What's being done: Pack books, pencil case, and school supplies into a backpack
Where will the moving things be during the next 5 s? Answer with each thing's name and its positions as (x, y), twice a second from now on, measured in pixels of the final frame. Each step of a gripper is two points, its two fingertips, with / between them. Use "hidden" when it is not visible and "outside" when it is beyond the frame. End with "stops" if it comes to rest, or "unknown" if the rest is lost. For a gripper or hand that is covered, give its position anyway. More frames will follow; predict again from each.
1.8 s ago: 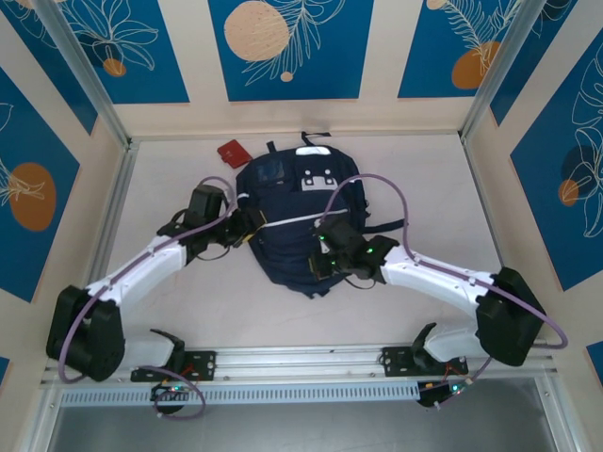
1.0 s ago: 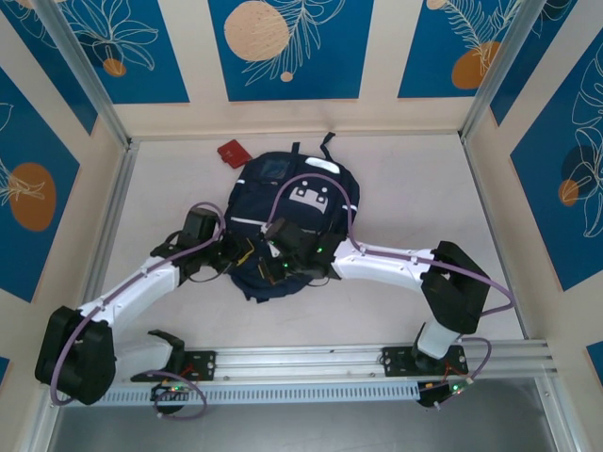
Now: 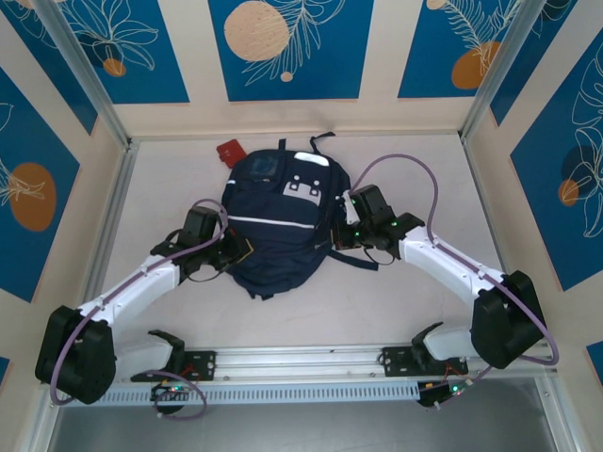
right gripper: (333, 247)/(332, 232) (321, 257)/(318, 244) (310, 267)/(305, 256) (306, 270)/(301, 260) (306, 279)/(301, 268) (319, 266)/(313, 256) (328, 248)/(322, 238) (318, 242)/(313, 230) (304, 248)/(299, 235) (299, 258)/(294, 246) (307, 272)/(302, 261)

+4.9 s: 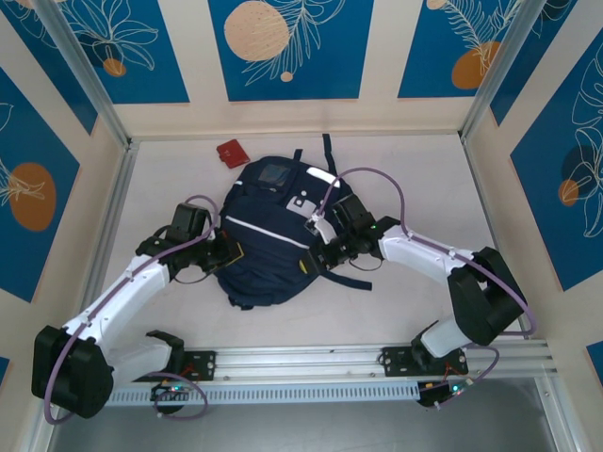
navy blue backpack: (281, 230) (281, 230) (281, 228) (281, 226) (280, 223) (290, 224) (304, 227) (313, 228) stops
left gripper: (242, 254)/(237, 245) (242, 254)/(237, 245) (242, 252)/(237, 242) (243, 249)/(238, 240) (244, 249)/(238, 239) (251, 249)/(246, 240) (261, 250)/(256, 241) (271, 251)/(267, 240) (282, 253)/(281, 240) (296, 265)/(299, 251) (300, 270)/(303, 257)
right gripper: (306, 273)/(301, 262) (309, 267)/(304, 257) (306, 267)/(303, 255) (305, 263)/(304, 251) (305, 258)/(306, 246) (301, 264)/(302, 252) (296, 275)/(295, 263) (293, 275)/(290, 261) (310, 268)/(304, 252) (346, 266)/(328, 250) (354, 271)/(326, 250)

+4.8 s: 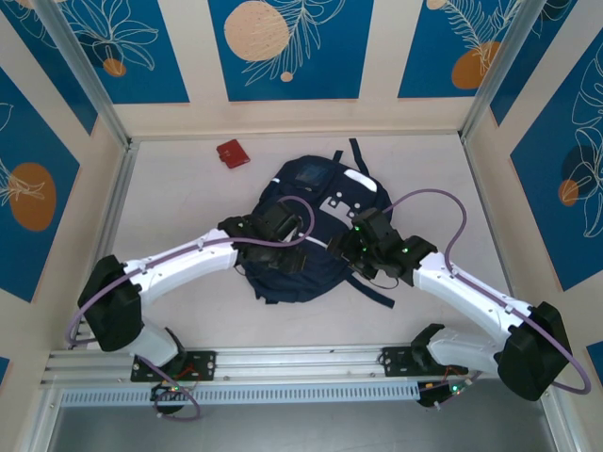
navy blue backpack: (315, 229) (315, 229) (316, 229) (324, 232) (333, 235) stops
left gripper: (301, 270)/(304, 256) (296, 271)/(299, 258) (295, 269)/(299, 257) (289, 266)/(293, 255) (284, 263)/(287, 252) (299, 264)/(302, 254) (301, 265)/(305, 254) (291, 256)/(294, 245) (268, 218)/(266, 204) (250, 176)/(242, 158) (243, 159)/(234, 143)
right gripper: (356, 271)/(327, 250) (350, 270)/(326, 252) (345, 269)/(326, 254) (360, 265)/(344, 250) (376, 261)/(363, 246) (363, 277)/(346, 251) (357, 269)/(344, 250) (356, 260)/(346, 247) (355, 257)/(344, 244) (351, 255)/(340, 242) (349, 255)/(338, 243)

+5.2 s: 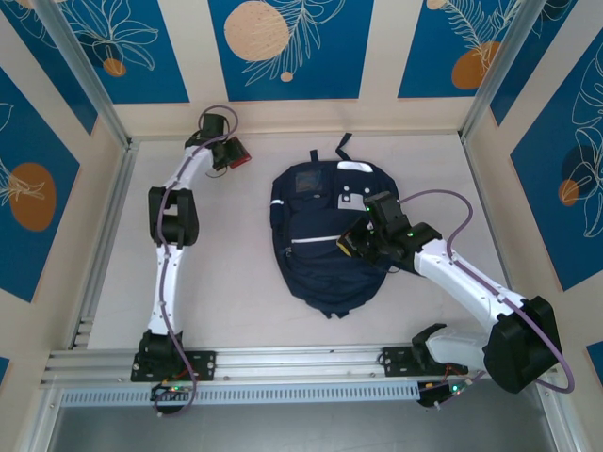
red wallet: (235, 153) (235, 153) (233, 168) (231, 191) (228, 241) (233, 266) (233, 271) (233, 272) (231, 271) (243, 254) (334, 222)
left gripper: (241, 157)/(234, 144) (236, 160)/(231, 151) (232, 175)/(228, 165) (229, 197)/(225, 187) (223, 249)/(220, 238) (225, 269)/(222, 258) (221, 261)/(218, 249) (224, 268)/(218, 257) (223, 271)/(218, 260) (226, 245)/(221, 231) (273, 231)/(274, 217)
right gripper: (349, 255)/(337, 243) (349, 255)/(337, 243) (349, 255)/(337, 243) (350, 256)/(336, 243) (354, 262)/(332, 245) (322, 261)/(302, 245) (252, 262)/(248, 244) (235, 264)/(236, 248) (233, 262)/(234, 251) (246, 251)/(246, 240) (338, 229)/(336, 221)

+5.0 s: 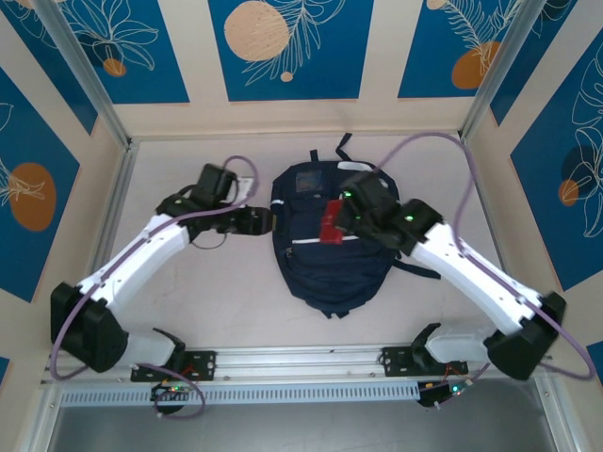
navy blue backpack: (334, 234) (334, 234) (334, 234) (334, 234) (334, 234) (334, 234) (334, 234) (333, 230) (331, 224) (329, 218) (329, 218)
red wallet: (334, 222) (398, 241) (395, 247) (397, 250) (365, 243) hidden hidden hidden hidden hidden hidden
left gripper: (273, 231)/(274, 217) (338, 269)/(347, 261) (335, 265)/(345, 258) (321, 245)/(331, 238) (321, 239)/(331, 232) (317, 231)/(325, 222) (311, 221)/(316, 208) (305, 227)/(309, 213) (300, 243)/(305, 230) (295, 259)/(301, 248) (292, 256)/(297, 245)
right gripper: (338, 229)/(336, 221) (402, 245)/(398, 238) (402, 250)/(398, 243) (406, 254)/(401, 248) (382, 252)/(376, 241) (375, 257)/(364, 237) (383, 265)/(364, 237) (382, 261)/(362, 233) (377, 250)/(360, 228) (371, 238)/(358, 223) (371, 245)/(355, 231)

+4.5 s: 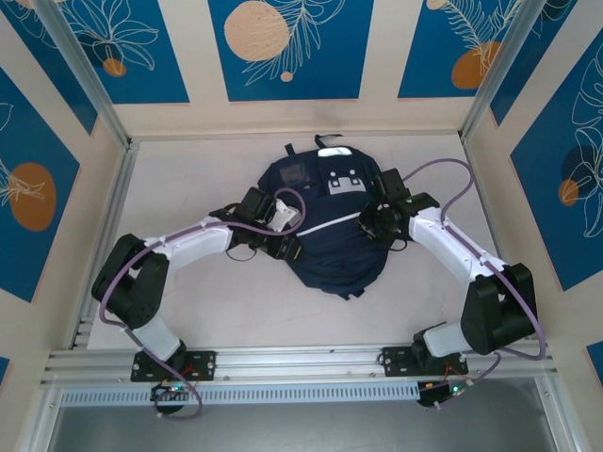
right gripper: (371, 238)/(358, 223) (371, 245)/(355, 231) (365, 249)/(346, 235) (355, 252)/(334, 237) (351, 253)/(329, 238) (349, 255)/(329, 240) (345, 255)/(328, 241) (338, 252)/(323, 240) (335, 246)/(321, 235) (340, 236)/(327, 225) (341, 237)/(328, 226)

